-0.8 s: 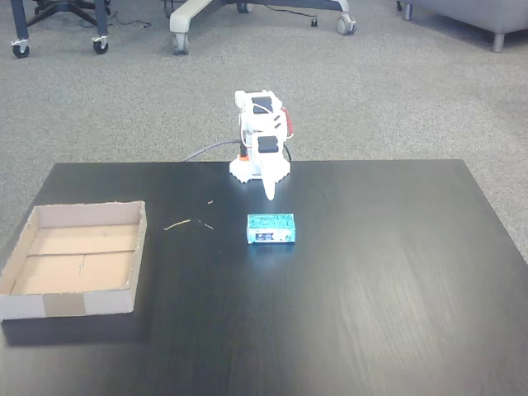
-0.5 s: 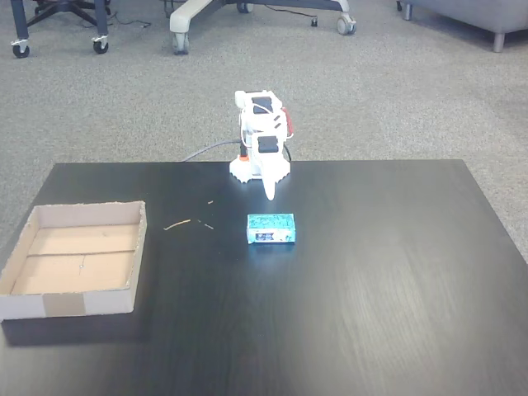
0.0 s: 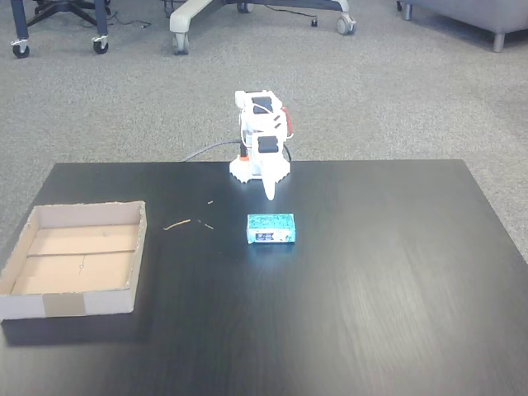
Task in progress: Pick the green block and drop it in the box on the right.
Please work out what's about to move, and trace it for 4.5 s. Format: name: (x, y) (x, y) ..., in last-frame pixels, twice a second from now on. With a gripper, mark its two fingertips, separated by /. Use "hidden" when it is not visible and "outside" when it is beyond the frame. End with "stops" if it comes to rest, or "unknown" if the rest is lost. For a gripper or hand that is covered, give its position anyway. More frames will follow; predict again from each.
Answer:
teal green block: (271, 228) (271, 228) (271, 228) (270, 225) (231, 229) (168, 237) (105, 246) (80, 249) stops
white robot gripper: (271, 199)/(270, 196) (265, 190)/(265, 186) (267, 205)/(265, 198) (271, 227)/(268, 214) (252, 223)/(254, 209) (219, 205)/(229, 194) (186, 187)/(205, 180) (193, 184)/(210, 178) (226, 190)/(236, 186) (259, 196)/(261, 193)

